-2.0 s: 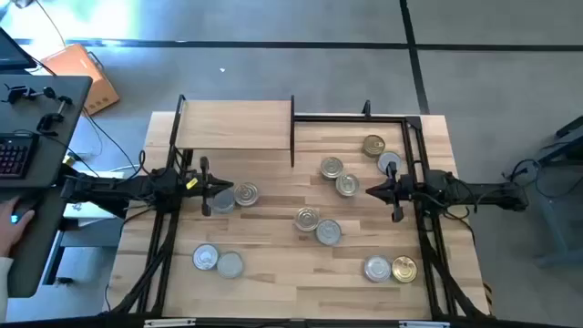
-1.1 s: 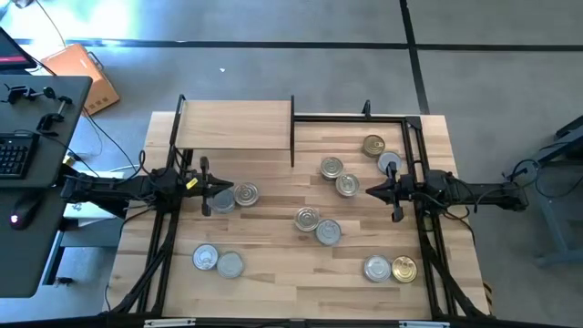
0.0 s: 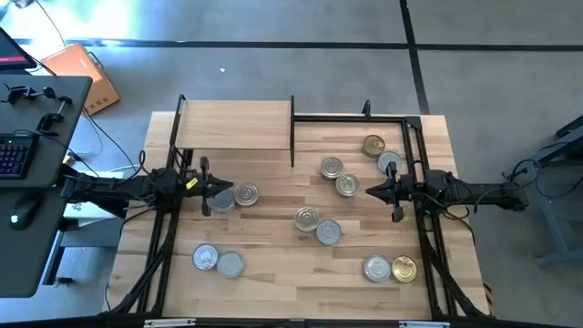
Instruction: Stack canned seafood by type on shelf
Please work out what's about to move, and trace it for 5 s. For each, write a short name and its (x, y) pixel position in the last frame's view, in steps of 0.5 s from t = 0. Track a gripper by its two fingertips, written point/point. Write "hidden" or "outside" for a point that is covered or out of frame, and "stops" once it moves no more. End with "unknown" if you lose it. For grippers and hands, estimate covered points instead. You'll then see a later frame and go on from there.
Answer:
pull-tab can with pink label: (246, 194) (246, 194) (246, 194) (246, 194) (246, 194) (246, 194) (250, 194) (254, 197) (256, 201) (259, 206) (260, 209)
robot's left gripper: (234, 185)/(234, 185) (233, 192)/(233, 192) (254, 203)/(254, 203) (248, 213)/(248, 213) (253, 208)/(253, 216) (248, 199)/(249, 209) (249, 202)/(249, 202) (257, 212)/(257, 212) (259, 217)/(259, 217) stops

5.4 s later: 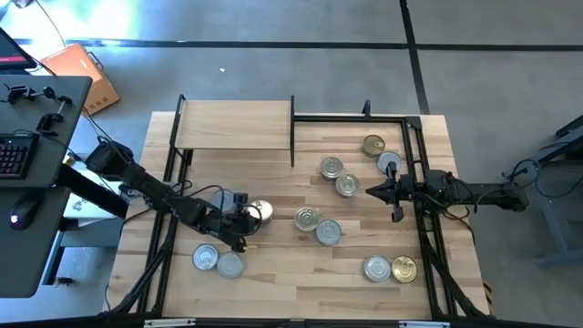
pull-tab can with pink label: (261, 212) (266, 216) stops
robot's left gripper: (261, 221)/(261, 221) (265, 225)/(265, 225) (275, 232)/(275, 232) (275, 231)/(275, 231) (274, 229)/(274, 229) (274, 227)/(274, 227) (276, 227)/(276, 227) (277, 227)/(277, 227) (277, 227)/(277, 227) (267, 229)/(266, 236) (266, 218)/(265, 231)
robot's right gripper: (365, 191)/(365, 191) (365, 191)/(365, 191) (364, 186)/(364, 186) (336, 205)/(336, 205) (296, 227)/(294, 217) (286, 230)/(280, 218) (284, 231)/(278, 220) (283, 232)/(277, 221) (278, 227)/(275, 217) (277, 222)/(276, 214) (272, 224)/(271, 215)

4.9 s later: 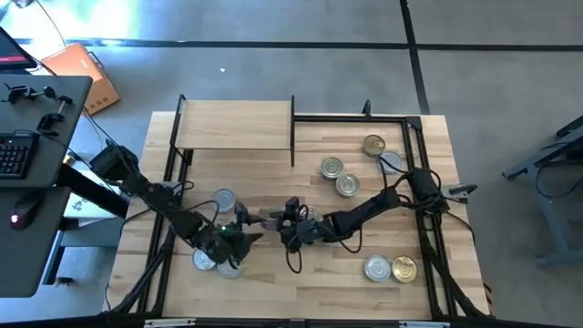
pull-tab can with pink label: (271, 218) (269, 218) (268, 219) (260, 206) (240, 170) (222, 144) (209, 130) (200, 122) hidden hidden (197, 112)
robot's left gripper: (266, 220)/(264, 233) (264, 212)/(265, 226) (266, 216)/(265, 226) (262, 212)/(263, 221) (243, 175)/(244, 184) (215, 134)/(217, 143) (201, 127)/(204, 137) (201, 118)/(204, 131) (200, 121)/(202, 134) (200, 113)/(207, 125) (199, 110)/(201, 113)
robot's right gripper: (272, 224)/(271, 215) (270, 224)/(269, 215) (269, 226)/(269, 217) (274, 223)/(277, 205) (285, 233)/(289, 214) stops

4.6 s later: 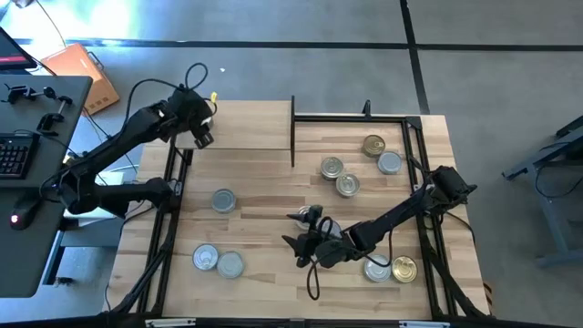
plain grey can: (223, 200) (223, 200) (223, 200) (223, 200) (223, 200) (225, 200) (232, 205) (240, 210) (253, 216) (262, 222) (264, 224)
robot's left gripper: (200, 112)/(206, 122) (198, 109)/(200, 112) (196, 106)/(198, 109) (202, 111)/(203, 113) (225, 155)/(225, 155) (223, 198)/(223, 198) (228, 205)/(229, 209) (236, 208)/(239, 217) (263, 222)/(263, 231) (256, 225)/(255, 234) (249, 217)/(250, 227)
robot's right gripper: (283, 235)/(287, 216) (283, 235)/(287, 216) (283, 235)/(287, 215) (280, 240)/(283, 220) (279, 238)/(283, 217) (279, 239)/(282, 219) (279, 241)/(282, 221) (279, 241)/(281, 220) (281, 238)/(281, 218) (278, 238)/(275, 219) (273, 239)/(269, 228)

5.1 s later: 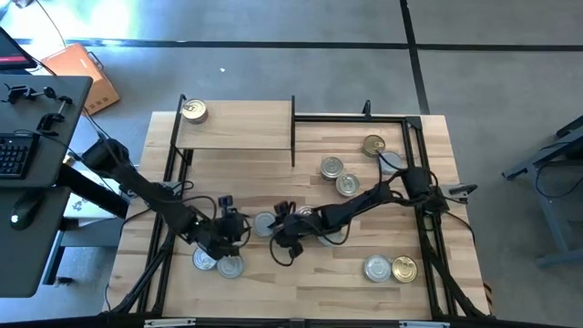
shiny silver can: (206, 257) (206, 257) (206, 257) (206, 257) (206, 257) (203, 257) (191, 255) stops
robot's left gripper: (250, 217)/(251, 227) (256, 229)/(255, 238) (261, 228)/(259, 239) (265, 224)/(263, 237) (256, 222)/(254, 236) (264, 219)/(262, 231) (263, 217)/(259, 229) (264, 217)/(260, 229) (264, 220)/(261, 233) (264, 219)/(262, 232) (231, 223)/(226, 240)
robot's right gripper: (272, 236)/(269, 227) (270, 231)/(270, 231) (268, 228)/(268, 228) (268, 228)/(268, 228) (268, 228)/(268, 228) (266, 225)/(266, 225) (266, 225)/(266, 225) (268, 224)/(268, 224) (274, 236)/(271, 228) (272, 225)/(271, 223) (271, 229)/(270, 221)

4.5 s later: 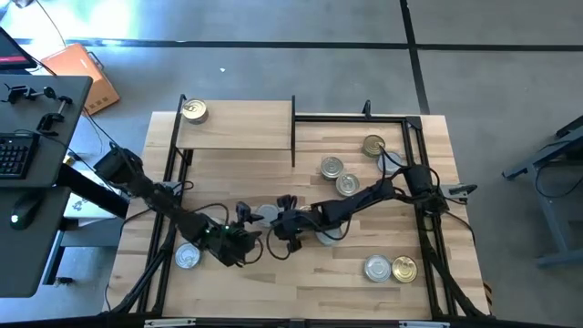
plain grey can: hidden hidden hidden (223, 230) hidden hidden hidden hidden hidden (236, 114) (237, 113)
robot's left gripper: (264, 219)/(262, 232) (231, 223)/(226, 240) (223, 215)/(221, 230) (224, 223)/(222, 232) (236, 177)/(237, 184) (241, 117)/(243, 124) (238, 107)/(239, 113) (236, 111)/(236, 120) (237, 115)/(236, 129) (236, 112)/(236, 125) (233, 117)/(234, 123)
robot's right gripper: (272, 225)/(271, 223) (271, 229)/(270, 221) (271, 234)/(269, 221) (271, 236)/(270, 223) (266, 241)/(268, 227) stops

